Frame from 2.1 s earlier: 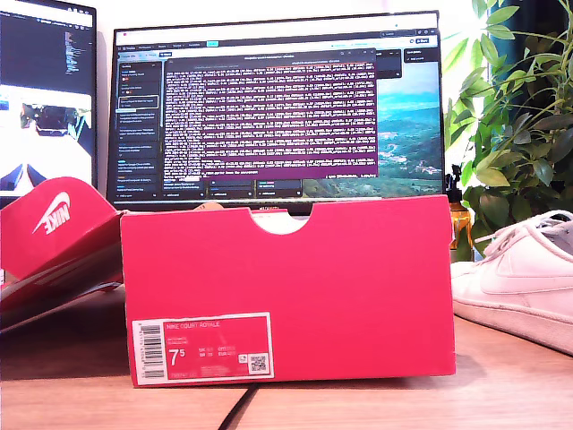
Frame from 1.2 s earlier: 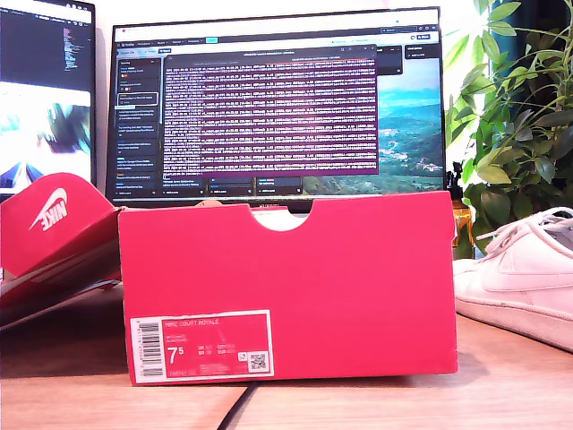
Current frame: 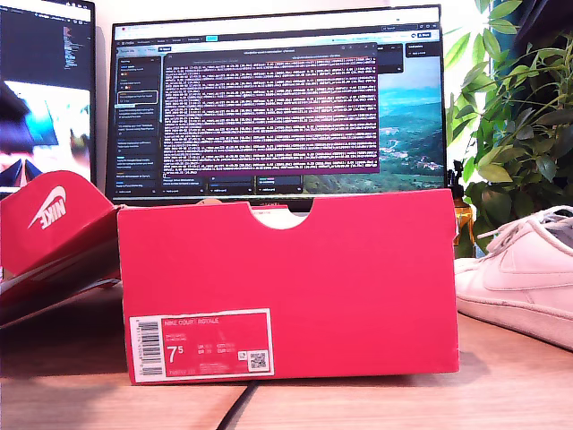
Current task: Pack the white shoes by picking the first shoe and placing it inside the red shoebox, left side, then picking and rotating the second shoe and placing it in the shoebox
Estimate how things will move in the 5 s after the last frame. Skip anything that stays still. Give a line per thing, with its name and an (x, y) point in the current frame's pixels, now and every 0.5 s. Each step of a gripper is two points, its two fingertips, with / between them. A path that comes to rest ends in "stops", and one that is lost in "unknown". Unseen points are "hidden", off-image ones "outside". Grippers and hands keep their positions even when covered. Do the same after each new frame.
white sneaker: (532, 279) (532, 279) (532, 279) (532, 279) (518, 255) (484, 193) (449, 131) (290, 118) (264, 203) (251, 261) (244, 279)
left gripper: (24, 115)/(27, 107) (100, 260)/(106, 251) (113, 265)/(117, 256) (125, 270)/(128, 260) (133, 273)/(135, 263) (133, 273)/(135, 263) (133, 273)/(135, 263) (131, 272)/(133, 262) stops
right gripper: outside (513, 150)/(525, 157) (526, 211)/(542, 207) (539, 272)/(560, 257) (523, 278)/(549, 260) (464, 203)/(497, 193) (405, 128)/(444, 125) (246, 107)/(285, 113) (221, 197)/(254, 205) (212, 233)/(243, 241) (232, 170)/(282, 184)

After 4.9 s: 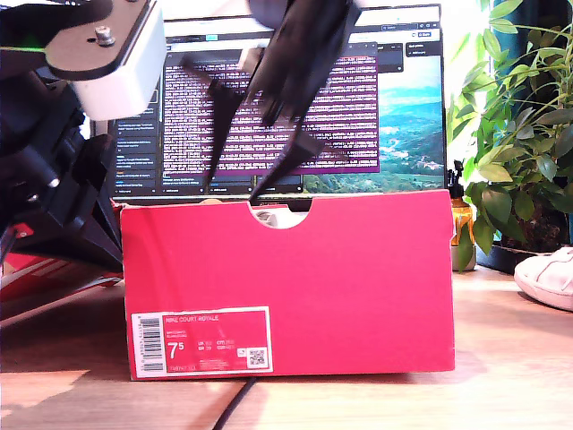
white sneaker: (568, 278) (568, 278) (568, 278) (568, 278) (568, 278) (568, 278) (571, 266) (551, 235) (540, 119) (515, 78) (443, 107)
right gripper: (206, 187)/(250, 200) (338, 101)/(412, 120) (430, 175)/(475, 170) outside outside outside outside outside outside outside (407, 72)/(415, 76)

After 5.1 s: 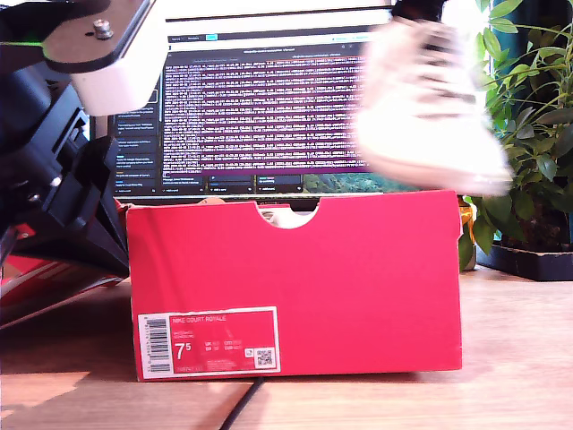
white sneaker: (426, 115) (373, 143) (336, 173) (358, 208) (360, 265) (358, 280) stops
left gripper: (133, 279)/(136, 269) (134, 278)/(137, 268) (134, 278)/(137, 268) (134, 278)/(137, 268) (135, 277)/(138, 267) (136, 277)/(140, 268) (136, 277)/(141, 268) (136, 277)/(141, 268) (136, 277)/(141, 268) (136, 276)/(141, 267) (103, 231)/(108, 223)
right gripper: (407, 72)/(415, 76) (373, 111)/(379, 116) (347, 149)/(352, 156) (357, 189)/(363, 195) (351, 237)/(358, 243) (341, 244)/(349, 251) (376, 169)/(385, 168) (420, 94)/(429, 87) (450, 102)/(457, 102) (451, 103)/(457, 104) (459, 106)/(465, 108)

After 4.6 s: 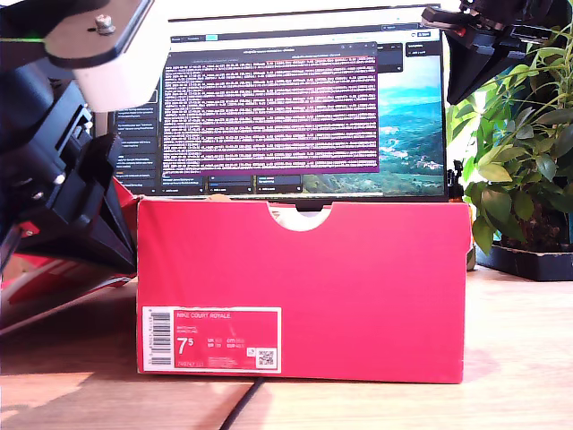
left gripper: (136, 276)/(141, 267) (94, 220)/(100, 212) (53, 164)/(59, 156) (33, 131)/(39, 124) (30, 121)/(35, 114) outside outside outside outside outside outside
right gripper: (449, 103)/(456, 104) (461, 107)/(467, 108) (473, 111)/(479, 113) (497, 127)/(504, 129) (517, 142)/(525, 143) outside outside outside outside outside outside

